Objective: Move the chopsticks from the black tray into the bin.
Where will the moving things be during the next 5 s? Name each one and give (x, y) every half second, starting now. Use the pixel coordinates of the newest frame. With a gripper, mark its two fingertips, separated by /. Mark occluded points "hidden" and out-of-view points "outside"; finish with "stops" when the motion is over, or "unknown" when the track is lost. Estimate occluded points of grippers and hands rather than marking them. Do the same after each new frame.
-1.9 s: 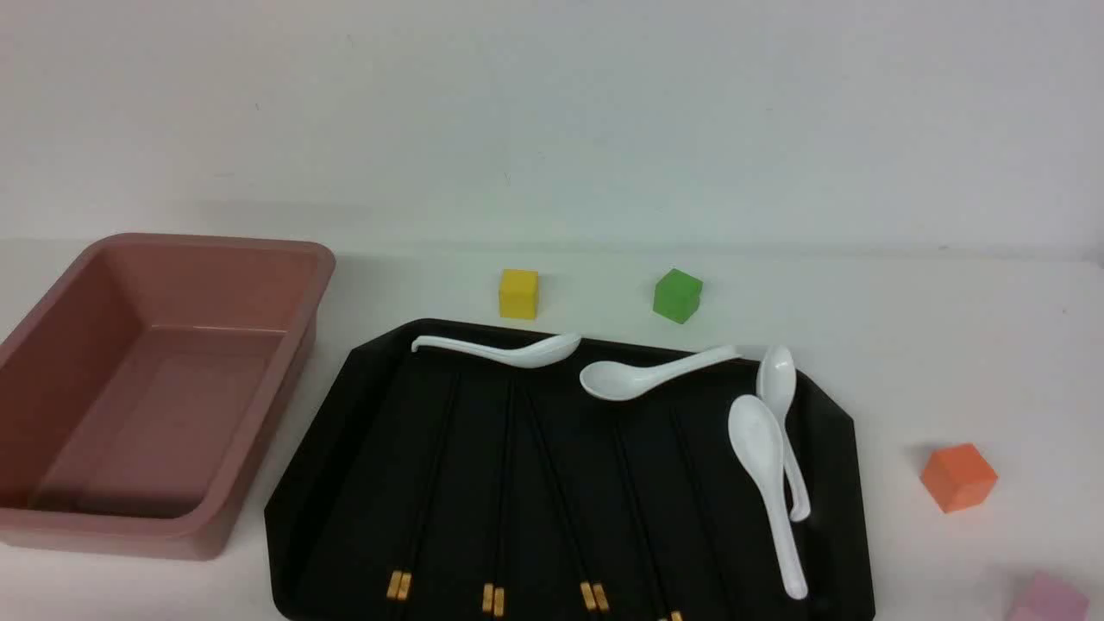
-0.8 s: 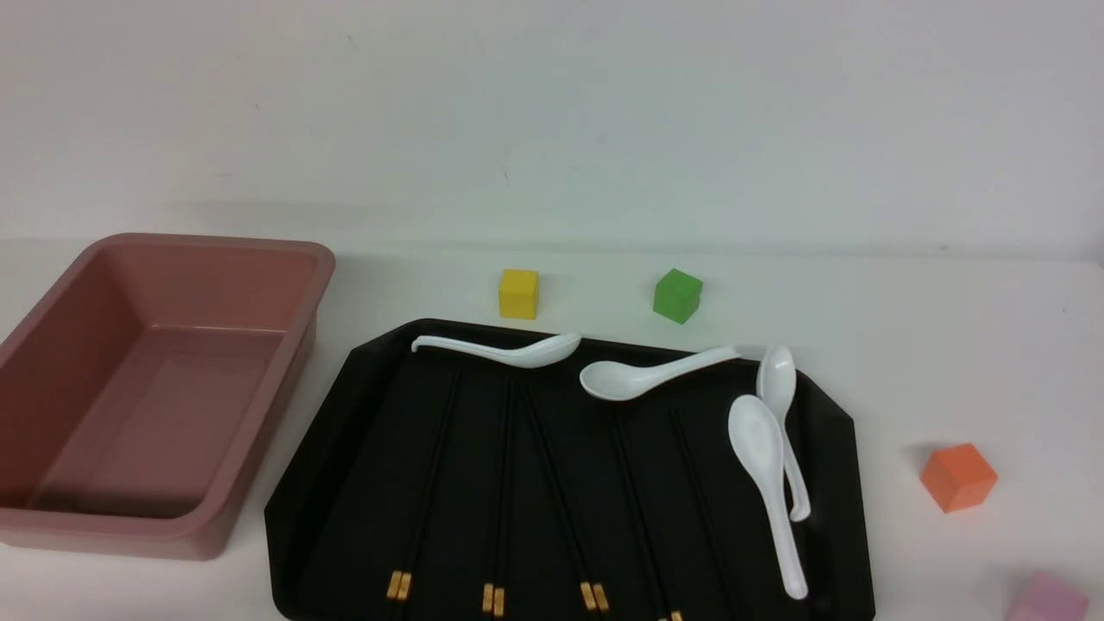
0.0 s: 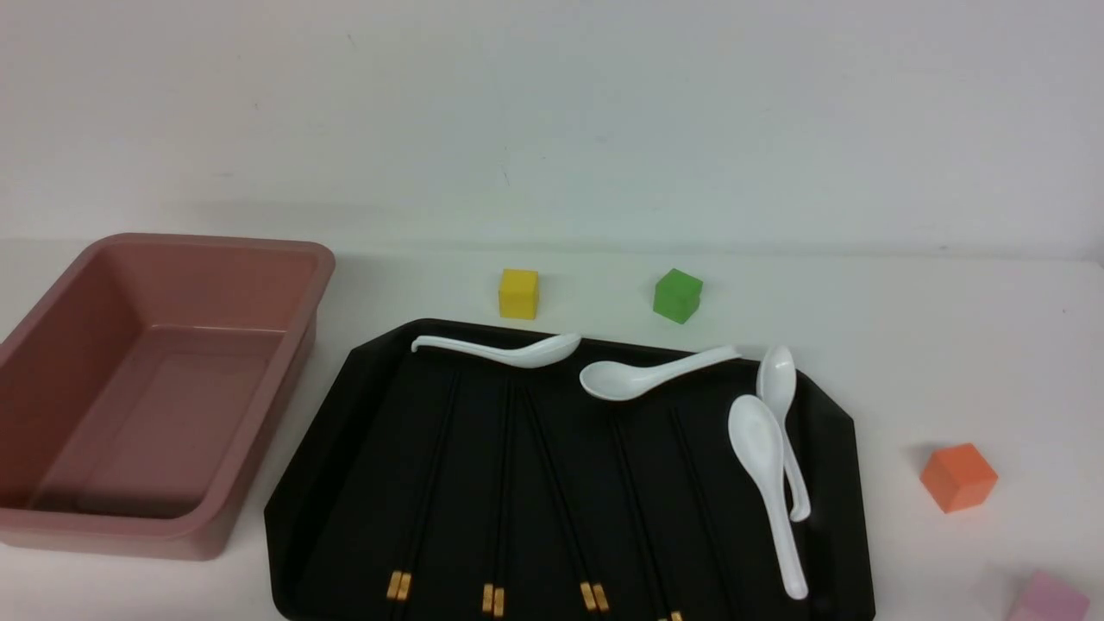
black chopstick with gold band: (421, 493) (421, 493) (421, 493) (421, 493) (421, 493) (421, 493) (421, 493) (423, 494) (342, 381) (149, 331) (105, 394)
black chopstick with gold band: (430, 495) (430, 495) (430, 495) (430, 495) (430, 495) (430, 495) (430, 495) (432, 496) (352, 382) (160, 330) (127, 394)
robot's left gripper: outside outside/(126, 617) (22, 537)/outside outside (419, 552)/(419, 552) (406, 518)/(441, 516) (394, 528)/(434, 530) (412, 539)/(428, 539) (409, 431)/(427, 427) (78, 363)/(98, 355) (80, 400)/(119, 381)

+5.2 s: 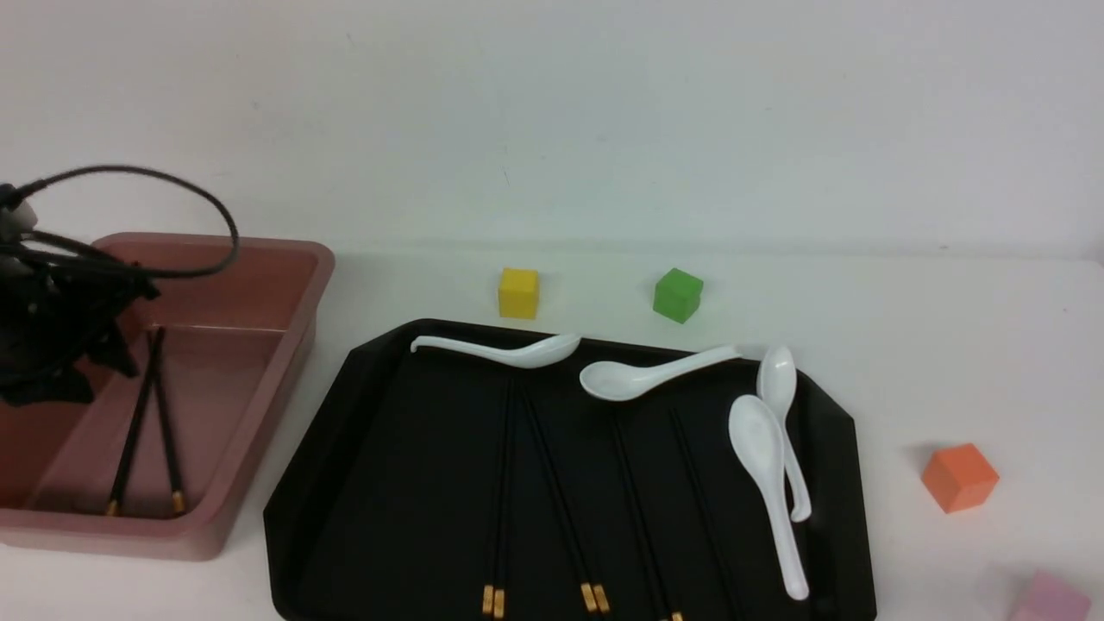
black chopstick with gold band: (167, 426) (204, 419) stops
robot's left gripper: (88, 388)/(129, 364) (86, 371)/(86, 371) (2, 556)/(2, 556) outside outside (72, 565)/(74, 566) (35, 581)/(39, 581) outside stops

